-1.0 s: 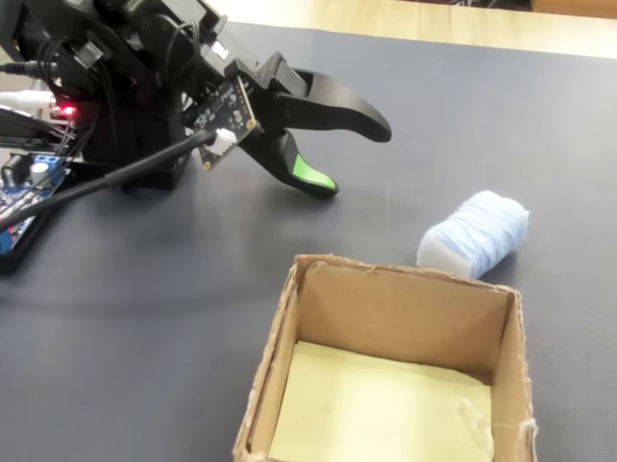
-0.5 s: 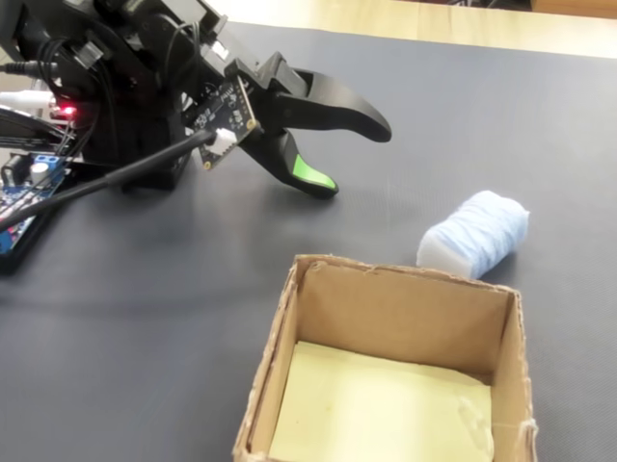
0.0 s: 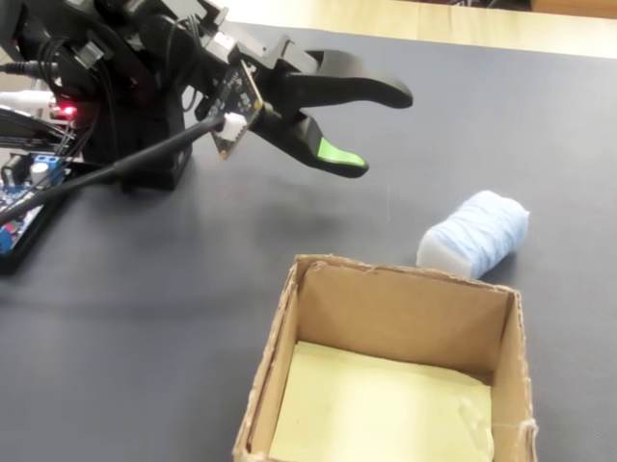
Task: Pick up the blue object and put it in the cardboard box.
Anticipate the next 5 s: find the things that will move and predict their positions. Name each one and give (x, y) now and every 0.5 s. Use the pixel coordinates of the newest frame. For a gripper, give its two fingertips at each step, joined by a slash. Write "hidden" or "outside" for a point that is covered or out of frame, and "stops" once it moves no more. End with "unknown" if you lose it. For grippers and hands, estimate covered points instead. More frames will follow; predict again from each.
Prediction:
light blue yarn spool: (473, 237) (473, 237) (473, 237) (473, 237) (479, 243) (509, 227) (525, 164) (422, 294) (404, 443) (388, 392) (387, 391)
black robot gripper: (365, 169)/(409, 102) (374, 162)/(414, 95) (418, 142)/(476, 95) (422, 207)/(497, 196) (449, 243)/(530, 243) (483, 228)/(544, 226) (492, 176)/(561, 152) (411, 267)/(448, 262) (409, 296)/(438, 271) (476, 190)/(520, 112) (440, 116)/(480, 34)

